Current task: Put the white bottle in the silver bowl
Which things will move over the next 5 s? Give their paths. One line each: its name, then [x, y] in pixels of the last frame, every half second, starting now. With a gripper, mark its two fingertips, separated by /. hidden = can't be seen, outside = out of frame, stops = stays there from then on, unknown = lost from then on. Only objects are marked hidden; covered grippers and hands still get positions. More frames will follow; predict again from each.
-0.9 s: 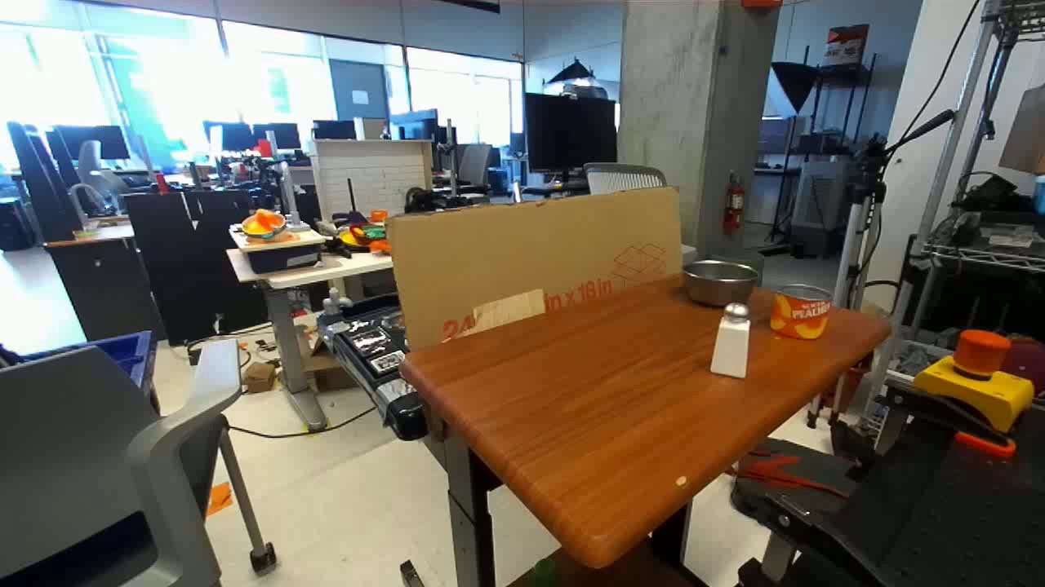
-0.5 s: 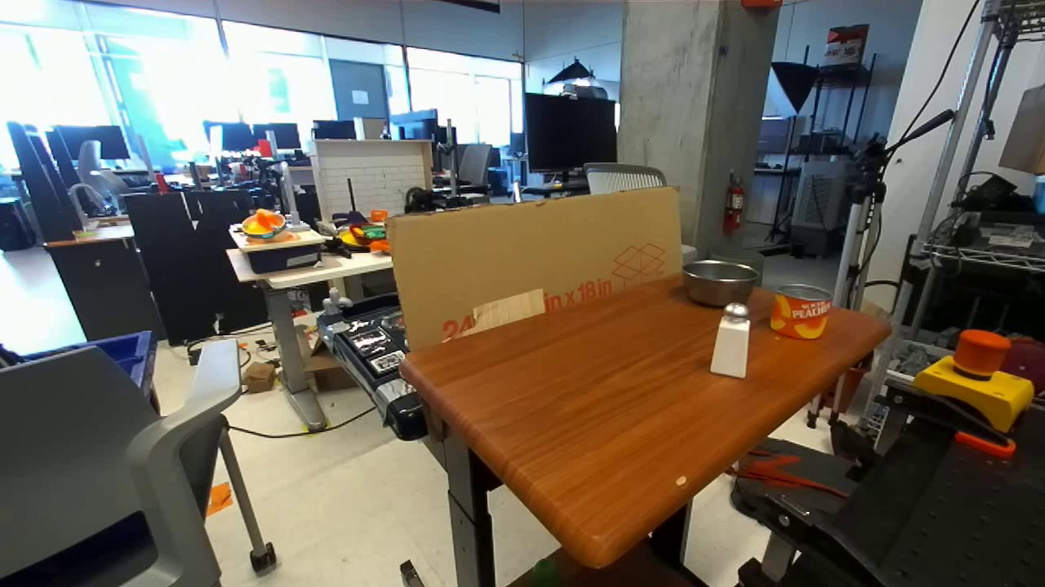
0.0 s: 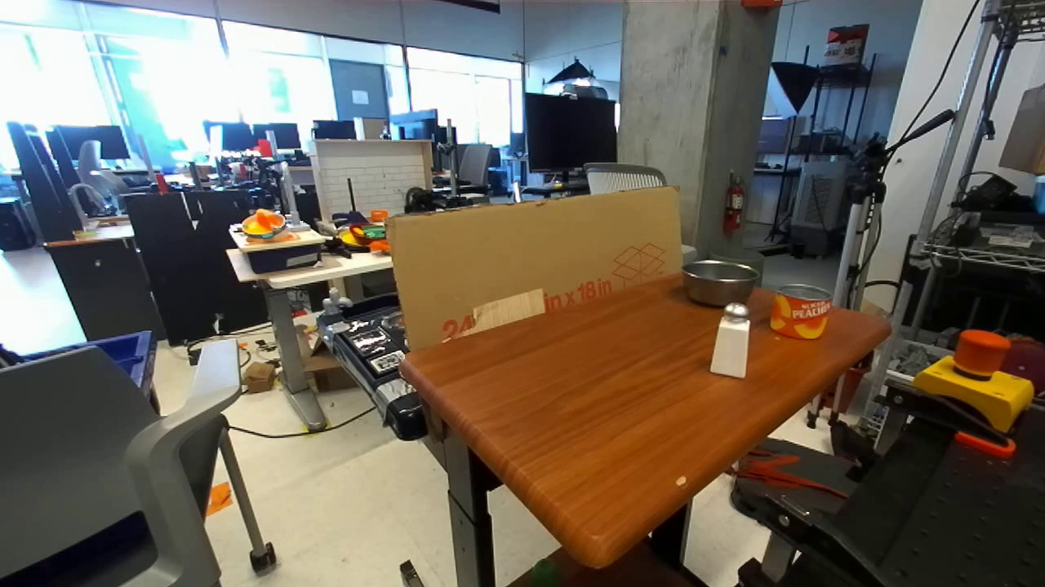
white bottle with silver cap: [731, 342] [731, 342] [731, 342] [731, 342] [731, 342] [725, 330] [691, 271] [708, 224] [726, 230] [725, 251] [716, 269]
gripper: outside [767, 142]/[703, 140] [740, 238]/[692, 256] [743, 281]/[703, 308] [751, 302]/[717, 331] [741, 327]/[727, 340] [706, 262]/[688, 269] [726, 213]/[707, 215] [745, 228]/[726, 230] [743, 244]/[724, 247] [727, 261]/[709, 265]

